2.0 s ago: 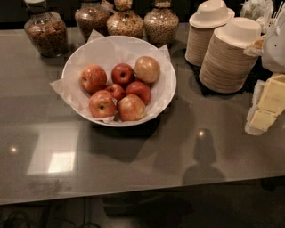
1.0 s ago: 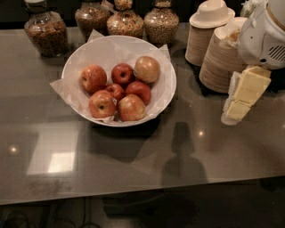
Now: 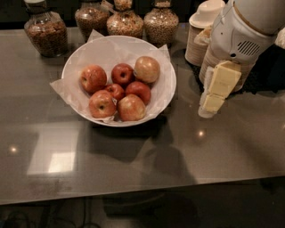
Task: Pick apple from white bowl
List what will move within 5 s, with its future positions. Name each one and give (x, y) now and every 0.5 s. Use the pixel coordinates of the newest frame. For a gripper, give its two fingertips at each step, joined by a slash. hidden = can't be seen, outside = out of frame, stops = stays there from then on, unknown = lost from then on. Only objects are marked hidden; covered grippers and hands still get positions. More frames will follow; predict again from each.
robot gripper: (205, 114)/(195, 41) (175, 100)/(172, 28) (151, 83)/(153, 12) (150, 83)/(152, 13) (137, 84)/(142, 21) (119, 85)/(127, 34) (107, 84)/(118, 43) (105, 85)/(117, 46) (102, 88)/(113, 48) (92, 87)/(102, 47) (87, 87)/(96, 49)

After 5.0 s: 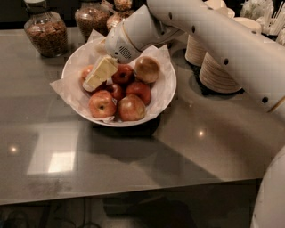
red-yellow apple: (93, 79) (93, 79) (93, 79) (93, 79) (93, 79) (93, 79) (93, 80) (92, 80) (92, 81) (103, 69) (119, 55)
robot gripper: (87, 87)/(96, 49) (87, 89)/(94, 54) (87, 90)/(93, 59) (86, 92)/(93, 62) (86, 93)/(94, 65) (86, 93)/(94, 66) (85, 92)/(93, 69) (85, 92)/(92, 70) (85, 92)/(92, 71) (96, 81)/(105, 57) (115, 72)/(120, 43)

